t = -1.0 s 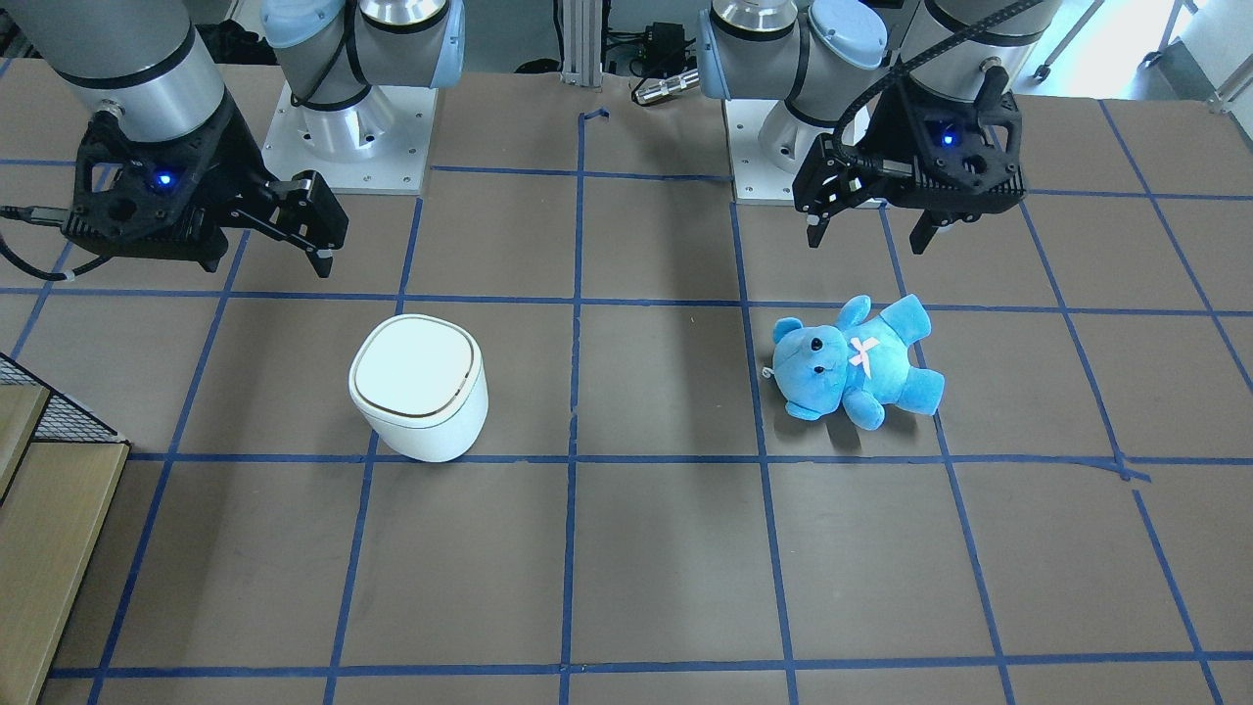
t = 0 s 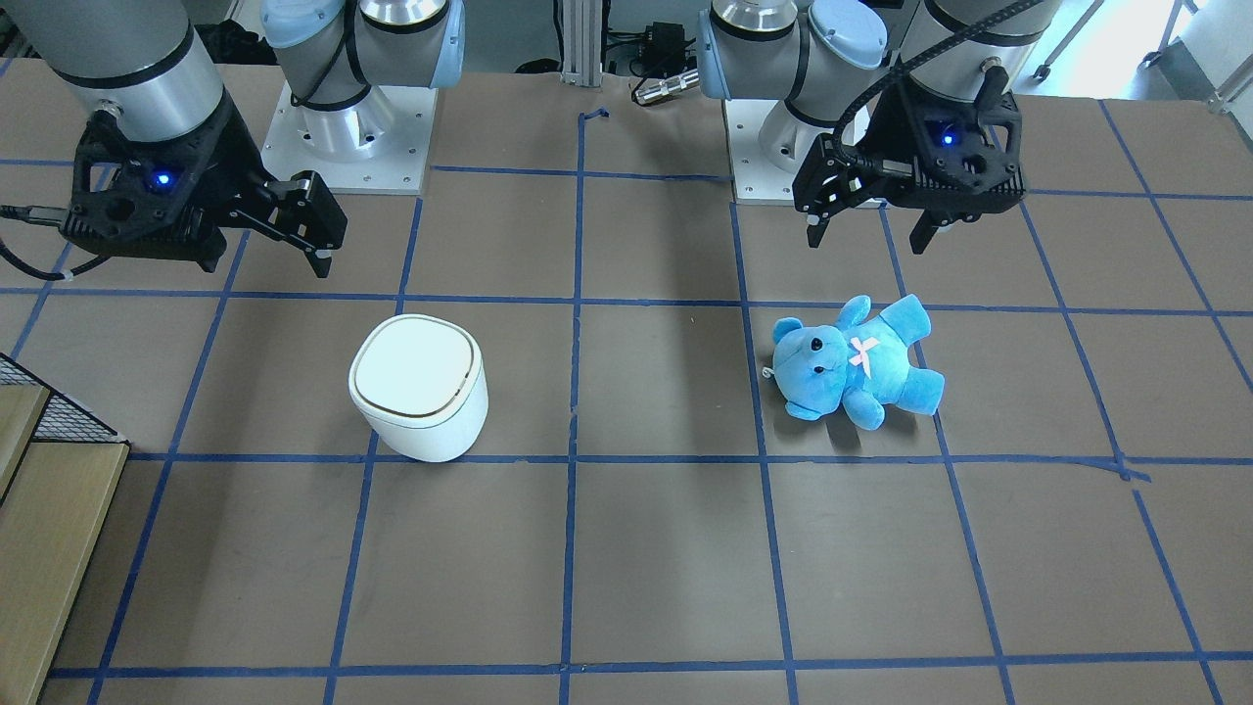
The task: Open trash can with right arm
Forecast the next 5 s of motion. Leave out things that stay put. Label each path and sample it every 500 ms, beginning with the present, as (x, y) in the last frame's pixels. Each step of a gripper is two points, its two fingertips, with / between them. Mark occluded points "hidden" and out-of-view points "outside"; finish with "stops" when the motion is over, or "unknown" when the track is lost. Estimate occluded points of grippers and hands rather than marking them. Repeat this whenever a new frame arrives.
robot's right gripper: (323, 271)/(220, 265) (324, 271)/(221, 265) (325, 271)/(222, 266) (336, 271)/(238, 266) (393, 272)/(364, 271) (401, 311)/(400, 311) (400, 350)/(399, 350) (405, 363)/(404, 363) (409, 349)/(408, 349) stops

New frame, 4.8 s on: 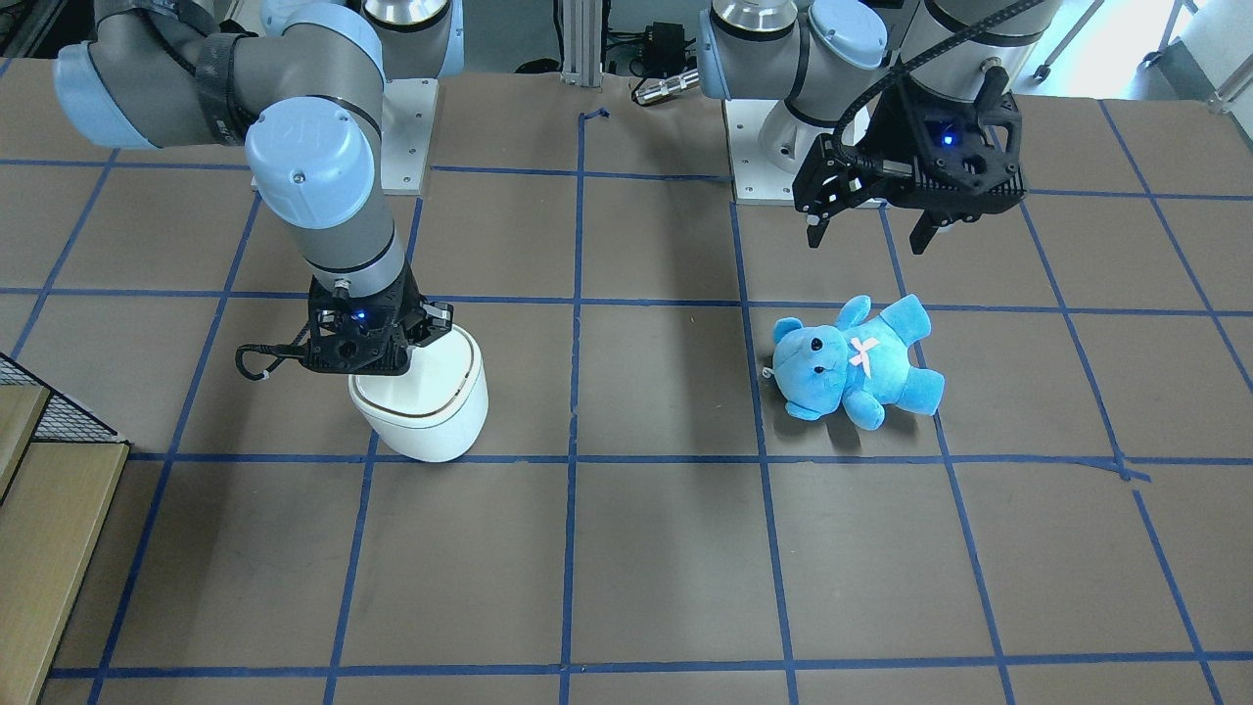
robot's right gripper: (406, 352)/(406, 352) (404, 354)/(404, 354) (404, 352)/(403, 352) (391, 314)/(391, 314) (373, 274)/(371, 273) (376, 293)/(315, 294) (357, 279)/(252, 284) (355, 255)/(253, 259) (315, 267)/(211, 269) (314, 266)/(211, 265) (329, 263)/(227, 263)

